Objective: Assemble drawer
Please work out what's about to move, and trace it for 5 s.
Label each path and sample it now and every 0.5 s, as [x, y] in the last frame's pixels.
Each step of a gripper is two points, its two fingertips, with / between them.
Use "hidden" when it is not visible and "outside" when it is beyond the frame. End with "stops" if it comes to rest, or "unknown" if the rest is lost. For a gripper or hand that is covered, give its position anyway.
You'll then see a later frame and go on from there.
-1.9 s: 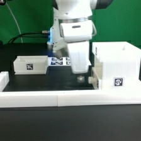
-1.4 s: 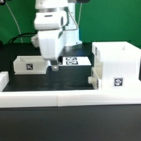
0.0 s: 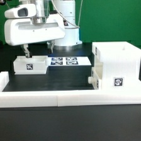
white drawer with knob: [31, 65] [31, 65] [31, 65] [31, 65] [31, 65] [31, 65] [31, 65] [33, 63] [39, 59] [44, 57] [47, 58]
gripper: [30, 58]/[47, 54] [30, 58]/[49, 55] [35, 58]/[54, 57] [38, 65]/[57, 65] [35, 67]/[54, 66] [41, 67]/[48, 66] [44, 67]/[45, 67] [45, 66]/[46, 66] [56, 59]/[57, 58] [57, 57]/[58, 57] [57, 58]/[58, 58]

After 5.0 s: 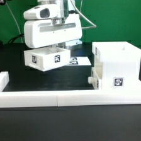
white drawer with knob: [47, 58] [52, 58] [57, 59] [69, 62] [72, 63] [74, 64] [78, 65] [81, 65] [83, 66] stops
gripper: [57, 58]/[58, 58] [58, 57]/[58, 57] [58, 57]/[58, 57] [69, 60]/[69, 60] [68, 61]/[68, 61] [67, 62]/[67, 61] [73, 63]/[73, 62] [73, 63]/[73, 62] [76, 63]/[76, 63] [76, 64]/[76, 64] [77, 64]/[77, 64]

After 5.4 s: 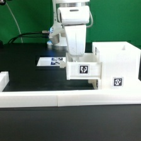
white drawer with knob: [82, 66] [85, 66] [87, 66] [90, 66] [94, 66] [94, 66] [94, 66] [94, 66] [96, 66] [105, 65] [109, 65]
gripper: [76, 64]/[76, 64] [78, 64]/[78, 64] [80, 65]/[79, 64] [85, 64]/[84, 64] [85, 64]/[85, 63] [84, 55]/[81, 50] [66, 52]/[64, 48] [60, 66]/[58, 59] [69, 69]/[67, 62] [80, 73]/[79, 65] [86, 74]/[85, 65]

